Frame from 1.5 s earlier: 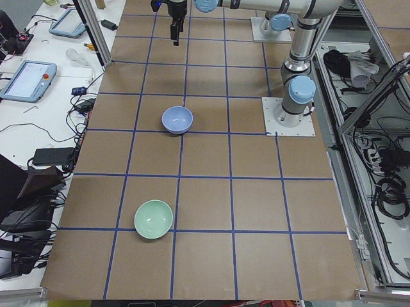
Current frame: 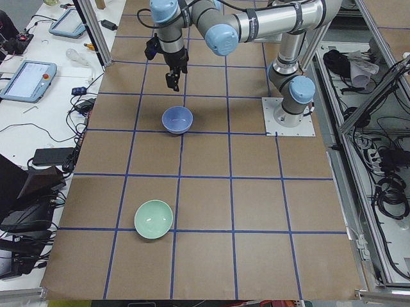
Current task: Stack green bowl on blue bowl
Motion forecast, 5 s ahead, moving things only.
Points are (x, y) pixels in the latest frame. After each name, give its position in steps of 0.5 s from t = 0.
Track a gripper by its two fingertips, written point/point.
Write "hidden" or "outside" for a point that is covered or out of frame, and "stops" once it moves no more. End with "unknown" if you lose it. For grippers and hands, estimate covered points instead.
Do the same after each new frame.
green bowl: (154, 219) (154, 219) (154, 219) (154, 219) (154, 220) (155, 220) (154, 219) (149, 209) (149, 170) (164, 138) (175, 117)
black two-finger gripper: (176, 91)/(184, 74) (170, 147)/(186, 130) (164, 177)/(184, 167) (158, 205)/(182, 203) (161, 215)/(179, 215) (166, 220)/(175, 220) (168, 221)/(172, 221) (165, 210)/(168, 210) (167, 171)/(170, 171) (180, 137)/(183, 136) (190, 117)/(192, 116)

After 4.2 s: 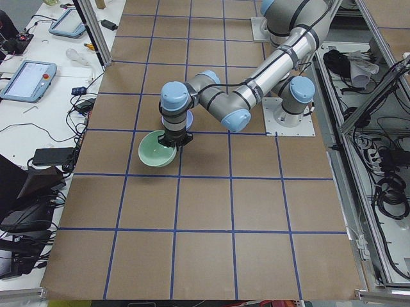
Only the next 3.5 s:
green bowl: (158, 149) (169, 129) (179, 110) (178, 115) (177, 118) stops
black two-finger gripper: (174, 148)/(177, 148) (184, 128)/(187, 127) (193, 110)/(196, 108) (188, 112)/(195, 110) (184, 114)/(193, 111) (179, 99)/(193, 92) (174, 81)/(192, 70) (181, 58)/(190, 46)

